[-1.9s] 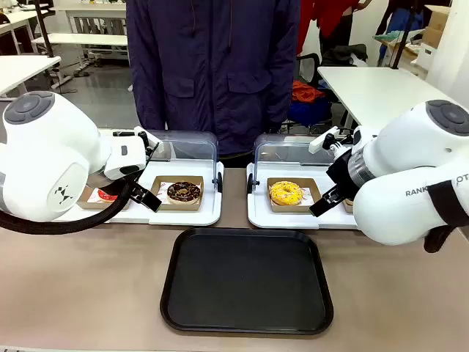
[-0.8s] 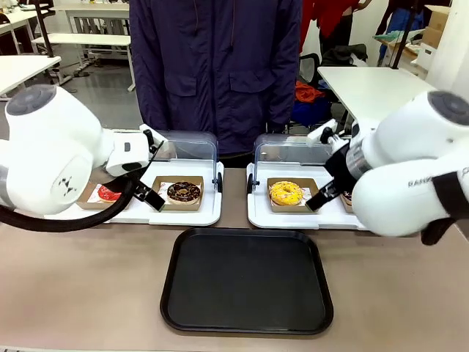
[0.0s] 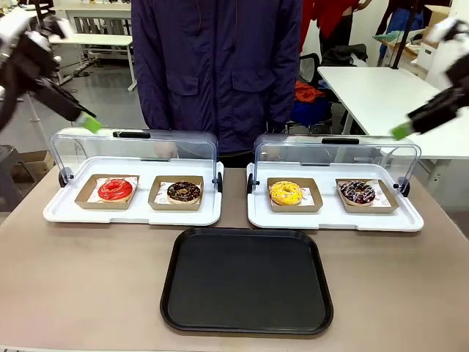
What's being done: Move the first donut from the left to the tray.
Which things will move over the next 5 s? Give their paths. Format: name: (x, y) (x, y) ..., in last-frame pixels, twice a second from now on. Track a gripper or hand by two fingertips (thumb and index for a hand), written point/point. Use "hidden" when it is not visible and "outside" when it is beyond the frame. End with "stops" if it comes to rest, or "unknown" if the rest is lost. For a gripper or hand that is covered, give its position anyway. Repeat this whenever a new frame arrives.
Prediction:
robot's left gripper: (93, 130)/(91, 119) (19, 134)/(36, 122) outside/(10, 126) outside outside/(1, 123) stops
robot's right gripper: (421, 118)/(406, 133) outside outside outside outside outside stops

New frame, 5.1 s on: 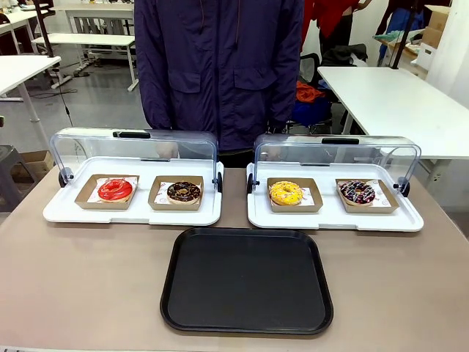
hand on the left: (176, 156)/(170, 163) (153, 127)/(150, 137) (114, 116)/(111, 133) (89, 112)/(85, 133) stops
hand on the right: (265, 156)/(270, 164) (265, 156)/(270, 163) (263, 153)/(268, 160) (259, 150)/(263, 158) (252, 150)/(256, 158) (253, 150)/(256, 158) (261, 150)/(265, 158) (263, 151)/(268, 159) stops
robot's left gripper: outside/(1, 123) outside/(1, 123) outside/(1, 123) outside/(1, 123) outside/(1, 123) outside/(1, 120) (26, 141)/(32, 118) (56, 175)/(62, 148) (61, 180)/(68, 154) (74, 197)/(83, 172) (73, 208)/(85, 184)

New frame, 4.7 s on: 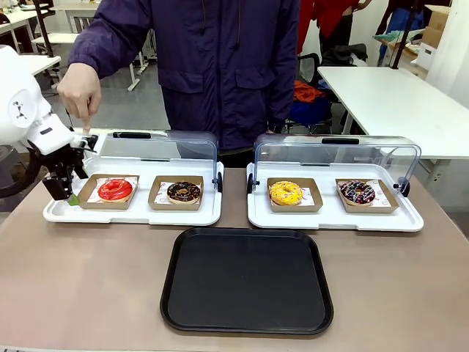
red donut in a paper box: (108, 191) (108, 191) (108, 191) (108, 191) (108, 191) (109, 191) (109, 190) (110, 189) (115, 180) (128, 179) (156, 186)
hand on the left: (93, 112)/(87, 133) (92, 112)/(87, 133) (91, 112)/(87, 133) (91, 112)/(87, 133) (91, 112)/(87, 133) (91, 112)/(87, 133) (112, 122)/(107, 140) (163, 147)/(158, 157) (177, 154)/(170, 161) stops
robot's left gripper: (75, 203)/(85, 179) (74, 210)/(87, 187) (81, 213)/(92, 189) (83, 216)/(94, 192) (84, 216)/(92, 199) (88, 211)/(90, 206) (89, 208)/(89, 208) (89, 207)/(89, 207) (92, 197)/(92, 197) (97, 200)/(98, 199) (128, 205)/(129, 204)

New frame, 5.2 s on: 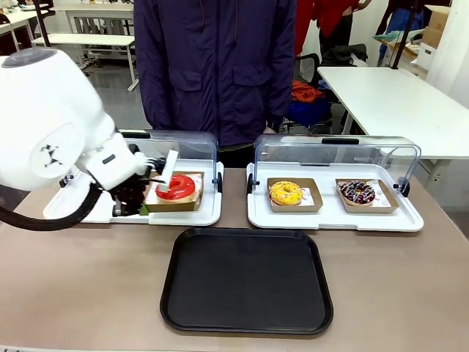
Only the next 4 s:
red donut in a paper box: (171, 191) (206, 211) (208, 212) (223, 221) (239, 254) (239, 259) (238, 264) stops
robot's left gripper: (144, 211)/(144, 211) (180, 234)/(180, 234) (180, 234)/(180, 234) (205, 246)/(205, 245) (217, 282)/(217, 281) (216, 294)/(216, 293) (215, 305)/(217, 285) (226, 315)/(228, 287) (215, 305)/(218, 255)

